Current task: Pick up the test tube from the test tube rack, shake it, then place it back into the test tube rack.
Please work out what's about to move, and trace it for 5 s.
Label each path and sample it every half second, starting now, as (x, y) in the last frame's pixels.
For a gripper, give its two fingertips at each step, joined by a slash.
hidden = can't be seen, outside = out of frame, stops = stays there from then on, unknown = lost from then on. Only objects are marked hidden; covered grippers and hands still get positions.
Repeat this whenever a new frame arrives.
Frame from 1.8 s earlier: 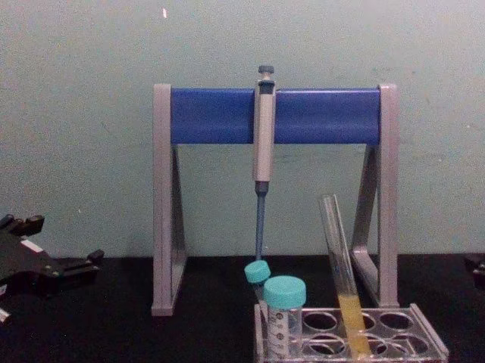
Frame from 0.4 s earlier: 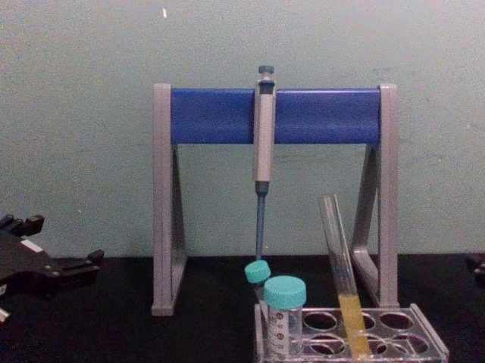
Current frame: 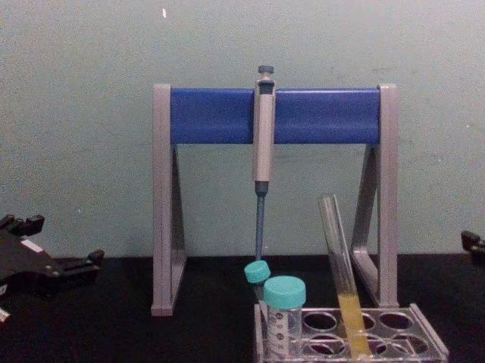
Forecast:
glass test tube with yellow liquid: (346, 286) (346, 286) (346, 286) (346, 286) (346, 286) (346, 286) (346, 286) (347, 286) (348, 285) (352, 268) (362, 205)
robot's right gripper: (466, 237)/outside (423, 220)/(472, 187) (352, 233)/(396, 198) (319, 256)/(362, 223) (308, 267)/(352, 235) (309, 267)/(352, 234) (311, 264)/(348, 236) (323, 256)/(339, 244) (327, 254)/(337, 246) (334, 241)/(344, 234) (347, 173)/(358, 168)

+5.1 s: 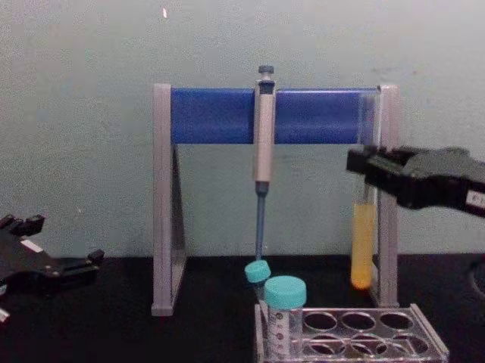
glass test tube with yellow liquid: (365, 191) (381, 164) (371, 173) (393, 204) (415, 171) (386, 165) (399, 196) (431, 173) (385, 169) (388, 193) (414, 199)
robot's right gripper: (354, 156)/(365, 151) (376, 131)/(388, 126) (352, 135)/(363, 130) (387, 175)/(396, 167) (405, 148)/(418, 140) (377, 126)/(388, 124) (380, 151)/(388, 149) (427, 146)/(437, 139) (375, 136)/(386, 131) (356, 135)/(364, 133) (409, 166)/(419, 160)

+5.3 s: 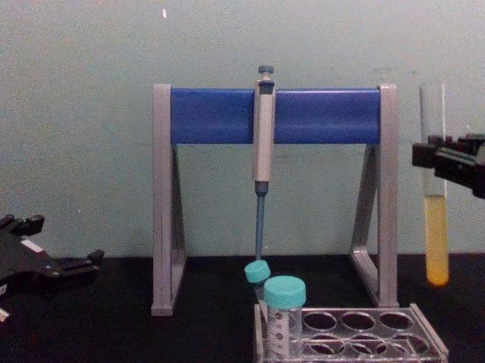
glass test tube with yellow liquid: (434, 184) (383, 164) (374, 179) (410, 189) (406, 186) (381, 193) (370, 208) (363, 223) (358, 240) (354, 257) (352, 268)
robot's right gripper: (416, 149)/(427, 142) (376, 129)/(388, 124) (341, 134)/(350, 132) (413, 153)/(421, 149) (392, 143)/(402, 139) (367, 155)/(377, 151) (358, 170)/(368, 166) (349, 187)/(358, 181) (344, 203)/(353, 198) (338, 224)/(347, 218) (336, 235)/(345, 228)

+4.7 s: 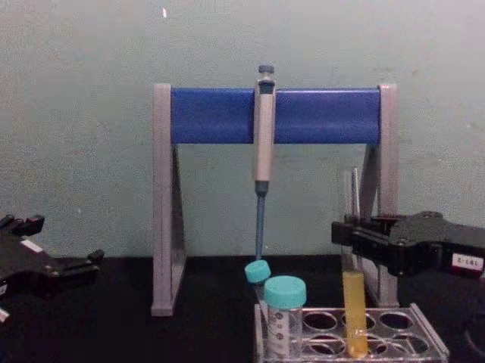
glass test tube with yellow liquid: (352, 263) (352, 271) (353, 280) (353, 285) (350, 286) (348, 286) stops
robot's right gripper: (337, 229)/(346, 222) (336, 238)/(345, 232) (336, 248)/(345, 242) (336, 254)/(345, 247) (334, 258)/(342, 251) (334, 259)/(343, 252) (325, 265)/(347, 248) (318, 271)/(356, 242) (337, 206)/(381, 182) (414, 180)/(469, 168) (429, 261)/(483, 249)

